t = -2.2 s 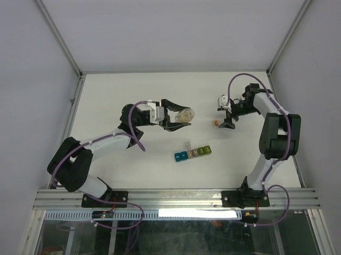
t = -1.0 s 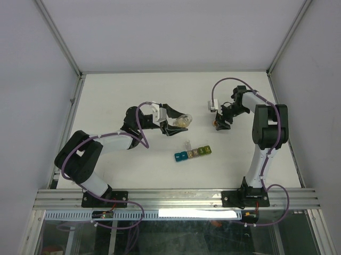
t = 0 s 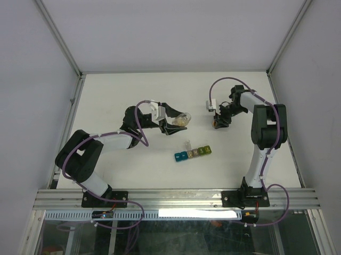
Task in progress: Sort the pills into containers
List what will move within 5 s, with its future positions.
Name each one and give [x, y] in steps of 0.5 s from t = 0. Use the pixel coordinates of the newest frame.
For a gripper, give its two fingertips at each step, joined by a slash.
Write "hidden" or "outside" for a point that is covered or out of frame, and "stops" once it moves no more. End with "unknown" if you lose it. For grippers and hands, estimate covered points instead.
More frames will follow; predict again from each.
orange bottle cap: [215, 124] [213, 115] [203, 107] [193, 115] [191, 118] [190, 121] [188, 121] [187, 119] [185, 118] stops
robot's left gripper: [186, 116]/[187, 127] [186, 118]/[186, 128] [186, 122]/[186, 132] [187, 123]/[187, 133] [187, 123]/[187, 133] [188, 123]/[187, 133] [188, 125]/[187, 133] [186, 122]/[187, 130] [183, 120]/[186, 128] [182, 118]/[185, 126] [183, 115]/[186, 124]
robot's right gripper: [215, 127]/[215, 122] [213, 121]/[213, 115] [203, 111]/[203, 103] [192, 121]/[192, 114] [191, 123]/[190, 116] [189, 126]/[189, 119] [188, 126]/[188, 119] [187, 124]/[187, 117] [184, 121]/[186, 116] [180, 120]/[185, 114] [189, 115]/[195, 103]

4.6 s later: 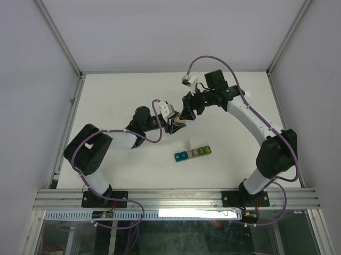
orange bottle cap: [183, 115] [186, 117] [188, 118] [188, 120] [187, 121] [186, 120] [183, 116] [184, 113] [187, 115] [189, 118] [190, 120]
robot's left gripper: [183, 116]/[186, 124] [184, 117]/[187, 126] [187, 122]/[187, 131] [188, 124]/[187, 133] [188, 124]/[187, 133] [186, 124]/[186, 133] [181, 117]/[185, 125] [183, 114]/[186, 123] [186, 117]/[188, 126] [189, 121]/[189, 131] [189, 122]/[189, 132]
robot's right gripper: [180, 118]/[186, 110] [194, 117]/[197, 101] [195, 129]/[189, 112] [190, 128]/[186, 115] [188, 127]/[185, 116] [186, 125]/[185, 118] [181, 120]/[186, 112] [194, 117]/[198, 103] [199, 126]/[197, 106] [194, 130]/[189, 112] [190, 128]/[186, 115]

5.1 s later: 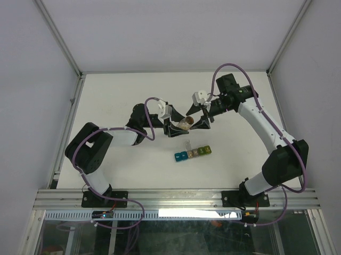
orange bottle cap: [190, 120] [189, 119] [186, 114] [189, 116] [193, 122] [195, 125] [192, 121] [189, 117] [188, 118] [189, 122] [189, 127]
robot's left gripper: [189, 122]/[189, 132] [189, 122]/[189, 132] [183, 117]/[188, 125] [188, 119]/[191, 128] [195, 126]/[194, 135] [195, 127]/[194, 136] [195, 126]/[194, 136] [188, 120]/[190, 128] [187, 120]/[190, 128] [189, 125]/[189, 134] [191, 130]/[189, 139]
robot's right gripper: [190, 128]/[186, 116] [189, 126]/[187, 118] [183, 119]/[187, 112] [201, 119]/[203, 100] [198, 135]/[195, 115] [194, 133]/[192, 120] [193, 129]/[192, 121] [187, 121]/[189, 115] [189, 119]/[193, 106] [199, 130]/[198, 111] [199, 134]/[197, 114]

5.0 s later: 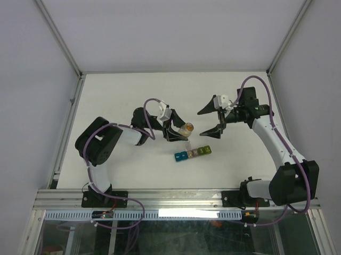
clear pill bottle: [185, 130] [187, 131] [187, 132] [186, 129] [186, 125] [187, 118] [190, 123] [194, 131] [194, 132] [193, 130] [190, 121]
orange bottle cap: [189, 127] [191, 127] [191, 129] [189, 126] [188, 121] [189, 113] [192, 119] [197, 128] [197, 129] [195, 126] [191, 117]
robot's left gripper: [191, 130]/[188, 139] [192, 130]/[190, 139] [193, 131]/[190, 140] [193, 131]/[190, 140] [190, 122]/[192, 130] [186, 113]/[192, 120] [197, 123]/[198, 132] [199, 131]/[198, 140] [199, 132]/[198, 141] [197, 128]/[197, 137] [190, 118]/[195, 125]
robot's right gripper: [200, 134]/[197, 114] [193, 137]/[190, 122] [191, 133]/[189, 124] [190, 133]/[188, 125] [186, 123]/[187, 117] [186, 120]/[192, 108] [203, 129]/[203, 110] [200, 137]/[197, 119] [196, 136]/[194, 126] [193, 131]/[193, 123] [187, 121]/[191, 112]

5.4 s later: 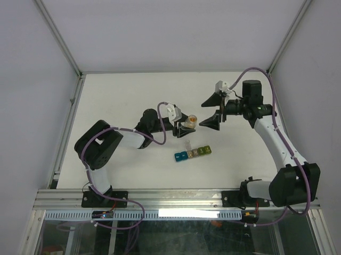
clear pill bottle: [190, 122] [193, 129] [193, 129] [193, 130] [193, 128] [192, 126] [192, 125] [205, 121] [239, 111] [260, 115] [245, 112]
orange bottle cap: [192, 118] [196, 126] [196, 126] [196, 127] [194, 125] [193, 122] [194, 121] [208, 115] [242, 105] [262, 108] [247, 106]
robot's left gripper: [194, 121]/[196, 130] [198, 130]/[197, 139] [198, 130]/[197, 139] [198, 130]/[197, 139] [197, 127]/[197, 136] [195, 124]/[197, 132] [193, 119]/[197, 133] [187, 115]/[193, 132] [171, 108]/[180, 122] [172, 117]/[182, 134] [174, 135]/[182, 153]
robot's right gripper: [199, 123]/[201, 106] [198, 133]/[197, 115] [194, 135]/[192, 123] [193, 133]/[192, 125] [192, 130]/[191, 123] [190, 127]/[190, 120] [189, 126]/[189, 120] [198, 121]/[199, 114] [242, 106]/[248, 102] [260, 107]/[268, 107] [262, 110]/[269, 110]

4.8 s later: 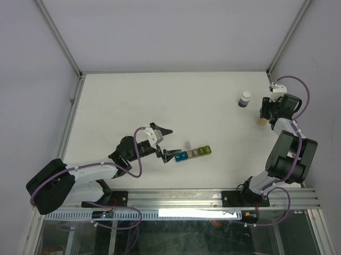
clear pill bottle: [263, 118] [225, 105] [189, 97] [168, 97] [166, 100] stops
orange bottle cap: [264, 112] [226, 99] [190, 91] [167, 91] [165, 93] stops
robot's left gripper: [173, 131]/[181, 149] [171, 137]/[180, 154] [162, 138]/[175, 150] [159, 142]/[172, 151] [162, 144]/[173, 156] [171, 147]/[177, 164] [179, 147]/[185, 163] [183, 148]/[187, 162] [183, 150]/[187, 162] [184, 153]/[187, 160] [185, 152]/[187, 159]
robot's right gripper: [262, 110]/[269, 110] [243, 108]/[250, 107] [177, 87]/[181, 82] [163, 91]/[167, 87] [161, 101]/[168, 92] [184, 107]/[190, 96] [198, 123]/[203, 115] [197, 126]/[201, 120] [194, 131]/[198, 126] [193, 132]/[197, 128] [193, 134]/[194, 134]

